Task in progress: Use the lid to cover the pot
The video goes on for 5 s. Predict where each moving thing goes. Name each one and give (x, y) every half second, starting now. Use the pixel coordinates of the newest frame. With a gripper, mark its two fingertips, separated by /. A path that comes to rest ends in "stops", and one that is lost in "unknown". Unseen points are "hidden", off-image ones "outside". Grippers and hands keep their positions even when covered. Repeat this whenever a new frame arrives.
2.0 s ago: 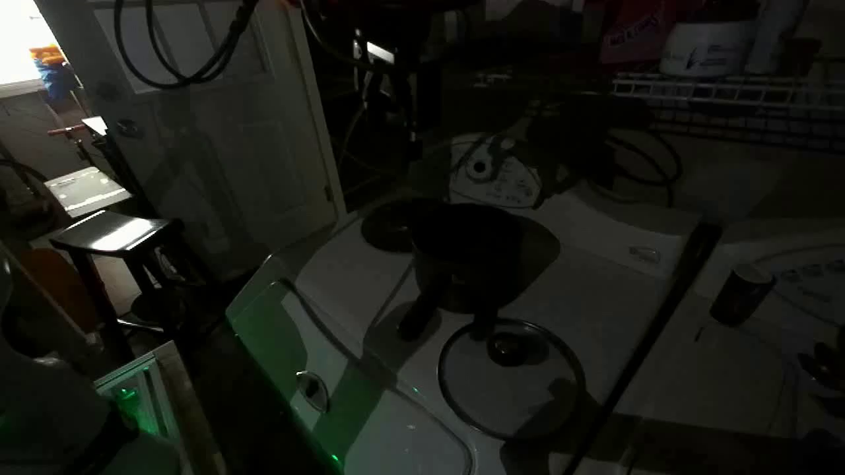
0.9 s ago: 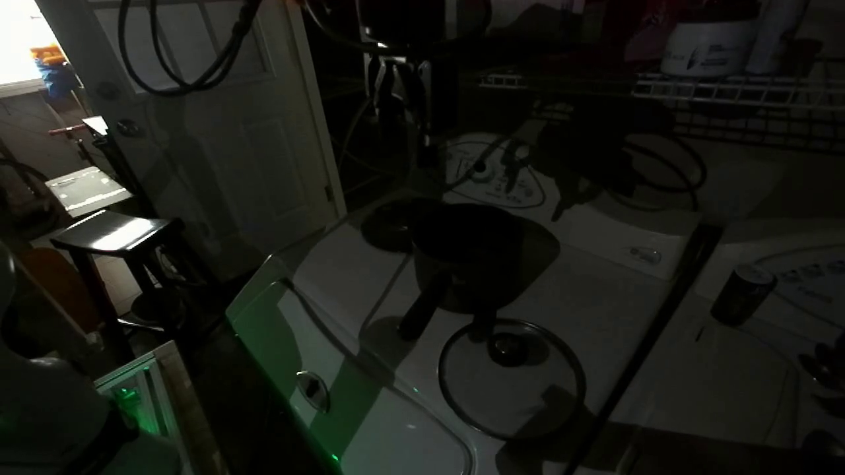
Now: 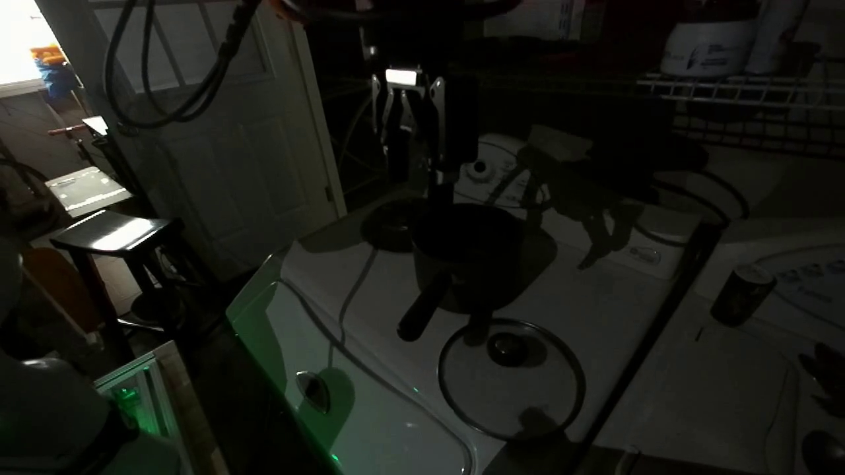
gripper: (440, 211)/(401, 185) (407, 259)/(376, 220) (388, 288)/(364, 240) (428, 310)/(404, 260) (441, 369)/(426, 306) (455, 398)/(441, 336) (482, 414)/(466, 351) (498, 394)/(484, 334) (499, 385)/(485, 328) (503, 379)/(488, 325) (506, 380)/(490, 327)

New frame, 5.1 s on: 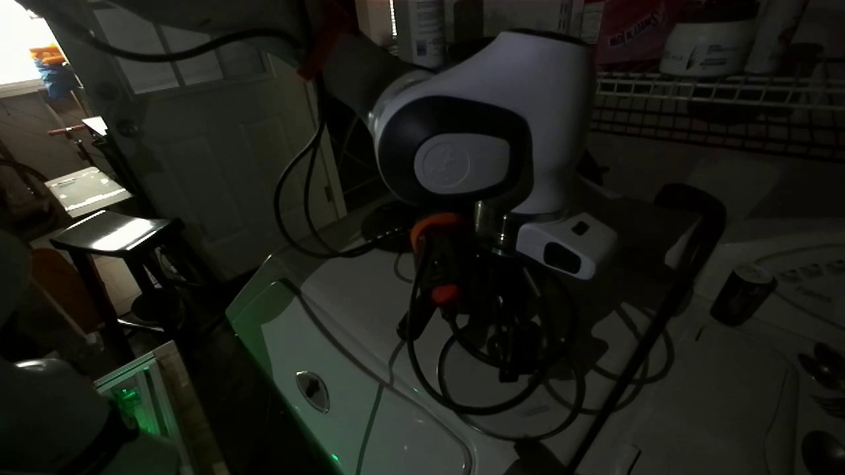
glass pot lid with black knob: (511, 376) (511, 376) (513, 375) (519, 371) (538, 352) (574, 313) (610, 273) (590, 213) (602, 190) stops
gripper: (507, 380)/(491, 327) (512, 380)/(495, 328) (509, 373)/(498, 341) (512, 371)/(501, 340) (533, 358)/(518, 327) (572, 332)/(551, 303) (613, 263)/(582, 240) (595, 199)/(564, 181) (614, 174)/(575, 153) (628, 174)/(585, 154) (625, 181)/(583, 160)

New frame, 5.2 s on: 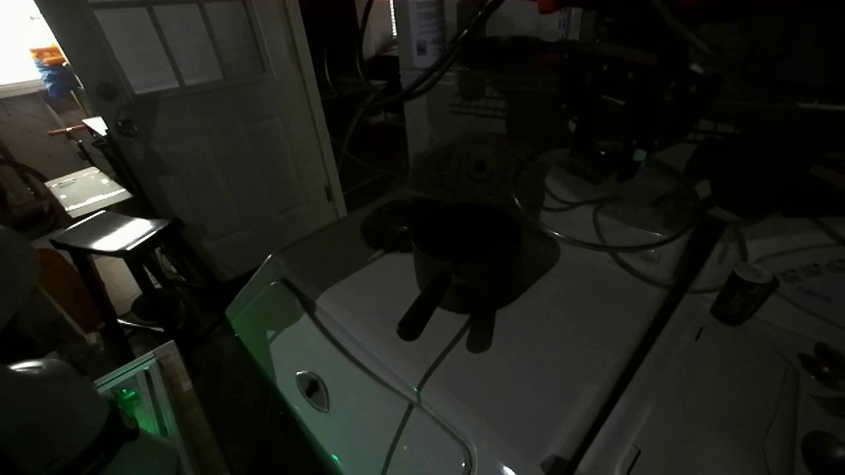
glass pot lid with black knob: (605, 197) (576, 190) (548, 183) (515, 179) (504, 185) (492, 193) (479, 201) (467, 209) (465, 214) (464, 219) (464, 221)
gripper: (625, 181)/(583, 160) (617, 186)/(576, 165) (564, 172)/(530, 157) (531, 164)/(499, 153) (523, 168)/(491, 158) (506, 180)/(477, 170) (492, 188)/(464, 178) (479, 194)/(452, 184) (474, 201)/(448, 192) stops

